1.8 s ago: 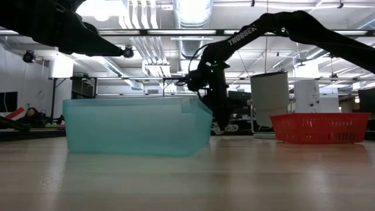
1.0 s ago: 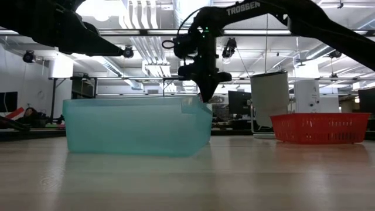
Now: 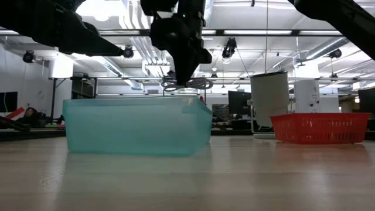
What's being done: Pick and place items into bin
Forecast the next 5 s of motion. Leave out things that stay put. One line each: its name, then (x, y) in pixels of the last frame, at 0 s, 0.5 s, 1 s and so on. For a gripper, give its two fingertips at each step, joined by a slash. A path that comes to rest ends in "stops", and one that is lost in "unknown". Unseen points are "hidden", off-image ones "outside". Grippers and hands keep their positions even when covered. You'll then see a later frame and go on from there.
coiled gray cable: (186, 83) (168, 72) (155, 80) (153, 91) (153, 96) (154, 99) hidden hidden hidden hidden hidden
robot's left gripper: (123, 52)/(118, 50) (123, 52)/(118, 50) (123, 52)/(118, 50) (123, 52)/(118, 51) (123, 52)/(118, 50) (123, 52)/(118, 51) (123, 52)/(118, 51) (123, 52)/(117, 51) (119, 47)/(112, 44) (117, 43)/(109, 37) (109, 14)/outside
robot's right gripper: (183, 85)/(183, 86) (163, 75)/(164, 75) (148, 77)/(149, 77) (148, 89)/(149, 90) (152, 103)/(152, 104) (151, 103)/(152, 104) (147, 101)/(156, 105) (137, 92)/(146, 97) (140, 72)/(146, 70) outside outside

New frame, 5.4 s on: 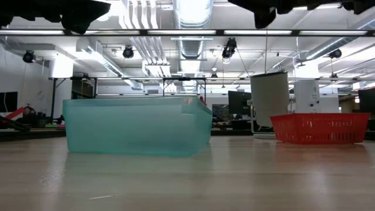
robot's left gripper: (110, 6)/outside (116, 11)/(116, 11) (104, 28)/(104, 28) (95, 35)/(95, 35) (89, 37)/(89, 37) (84, 28)/(84, 28) (97, 51)/(97, 51) (94, 55)/(94, 55) (94, 56)/(94, 56) (95, 57)/(95, 57) (95, 62)/(95, 62)
robot's right gripper: outside (237, 13)/(237, 14) (238, 15)/(237, 16) (239, 19)/(238, 20) (241, 24)/(240, 25) (238, 19)/(237, 20) (239, 25)/(238, 26) (266, 34)/(265, 36) (281, 39)/(280, 40) (281, 47)/(280, 48) (277, 55)/(277, 56)

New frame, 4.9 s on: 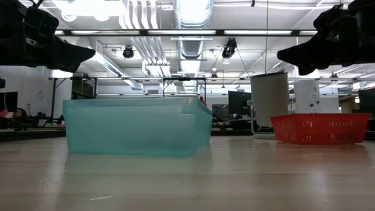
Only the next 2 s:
robot's right gripper: (276, 55)/(275, 56) (288, 52)/(287, 53) (295, 51)/(294, 52) (296, 50)/(295, 51) (294, 59)/(293, 60)

